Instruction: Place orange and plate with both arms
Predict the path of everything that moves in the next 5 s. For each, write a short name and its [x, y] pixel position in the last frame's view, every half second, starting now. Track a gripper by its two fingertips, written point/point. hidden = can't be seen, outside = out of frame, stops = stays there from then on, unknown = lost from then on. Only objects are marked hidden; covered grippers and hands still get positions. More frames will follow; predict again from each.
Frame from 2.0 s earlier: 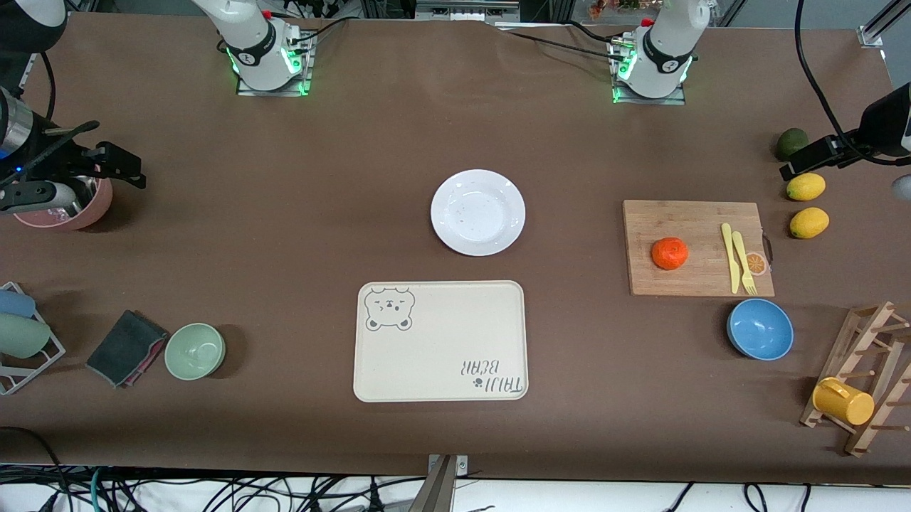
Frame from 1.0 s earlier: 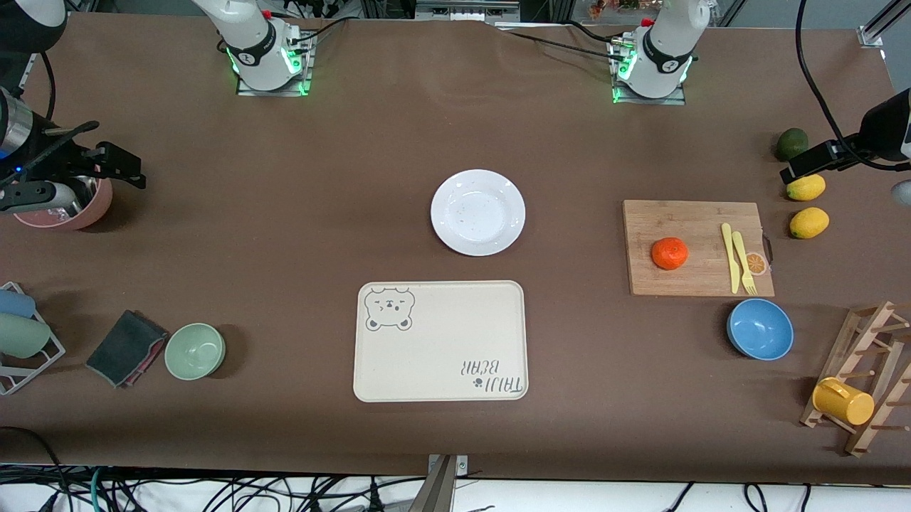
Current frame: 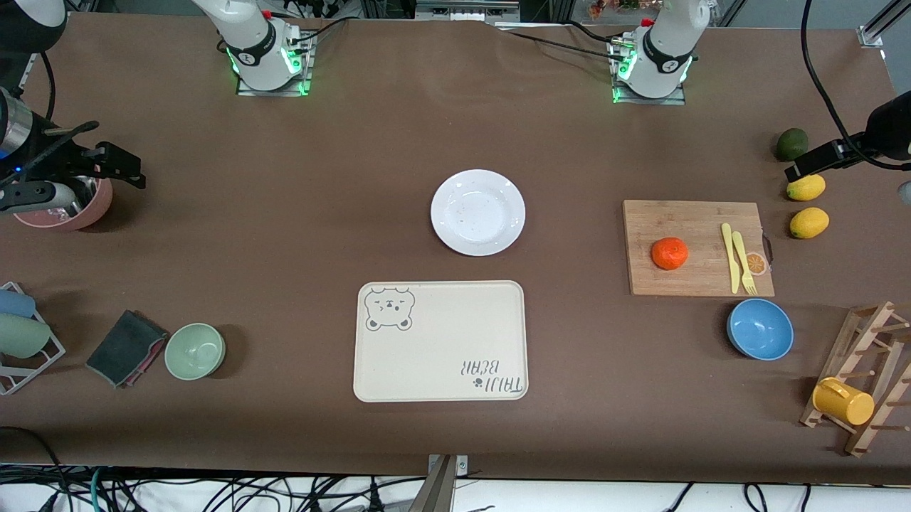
robot's left gripper: [789, 175]/[838, 163] [788, 174]/[837, 161] [783, 170]/[833, 158] [781, 170]/[831, 159] [775, 171]/[826, 160] [761, 174]/[812, 165] [748, 180]/[799, 171] [730, 196]/[776, 188] [694, 211]/[736, 204] [669, 228]/[707, 223] [660, 240]/[698, 239]

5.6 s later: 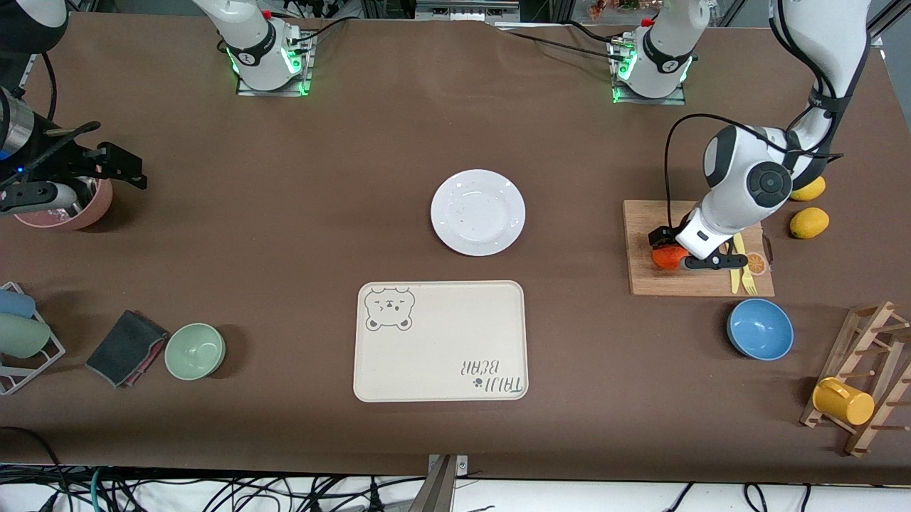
orange: [669, 253] [655, 256] [640, 260] [591, 251] [503, 218] [477, 211] [480, 220] stops
robot's left gripper: [655, 246]/[692, 245] [655, 250]/[684, 249] [657, 259]/[686, 259] [577, 250]/[606, 251] [484, 210]/[513, 215] [460, 203]/[487, 207] [465, 215]/[496, 217] [475, 226]/[513, 224] [590, 238]/[634, 232] [688, 212]/[734, 200] [719, 183]/[769, 174]
robot's right gripper: [88, 190]/[142, 184] [89, 190]/[143, 184] [89, 190]/[143, 184] [88, 190]/[142, 184] [87, 190]/[141, 184] [87, 190]/[141, 184] [87, 190]/[141, 184] [87, 190]/[141, 184] [89, 189]/[143, 183] [185, 202]/[226, 191] [272, 219]/[300, 211]

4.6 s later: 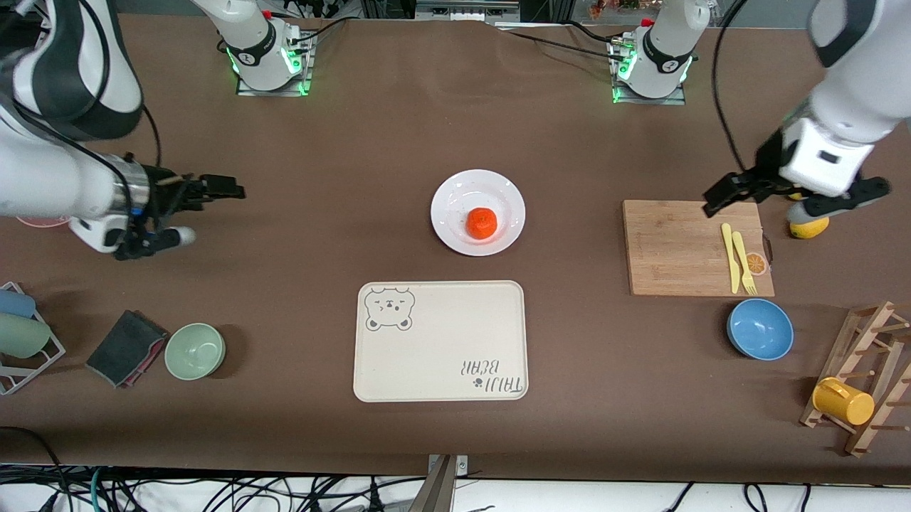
orange: [481, 223] [481, 223] [481, 223] [481, 223] [481, 223] [481, 223] [482, 223] [485, 228] [485, 248] [477, 290] [460, 339]
white plate: [478, 212] [478, 212] [478, 212] [478, 212] [478, 212] [478, 212] [480, 212] [484, 214] [485, 231] [478, 273] [464, 323]
robot's left gripper: [706, 212]/[752, 199] [717, 180]/[768, 173] [720, 164]/[774, 161] [723, 178]/[777, 172] [740, 181]/[793, 173] [742, 180]/[794, 173] [747, 181]/[800, 173] stops
robot's right gripper: [202, 204]/[241, 193] [284, 223]/[310, 216] [351, 232]/[375, 227] [409, 230]/[433, 222] [431, 231]/[454, 221] [439, 228]/[458, 219] [443, 227]/[456, 221] [452, 222]/[453, 221] [456, 237]/[458, 236] [441, 279]/[443, 278] [422, 328]/[424, 328]

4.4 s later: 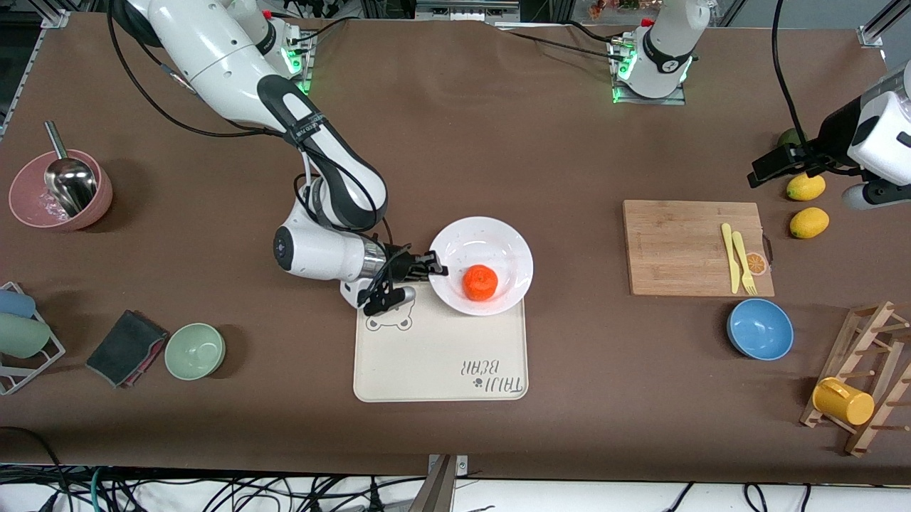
orange: [480, 283] [462, 332] [453, 364] [456, 363] stops
white plate: [480, 266] [466, 316] [458, 348] stops
robot's right gripper: [442, 274]/[444, 273] [423, 322]/[425, 321] [418, 348]/[420, 348] [426, 343]/[428, 342] [424, 339]/[441, 335] [384, 338]/[416, 328] [309, 327]/[350, 312] [190, 280]/[242, 270] [131, 235]/[187, 231] [83, 176]/[136, 176] [85, 173]/[139, 171]

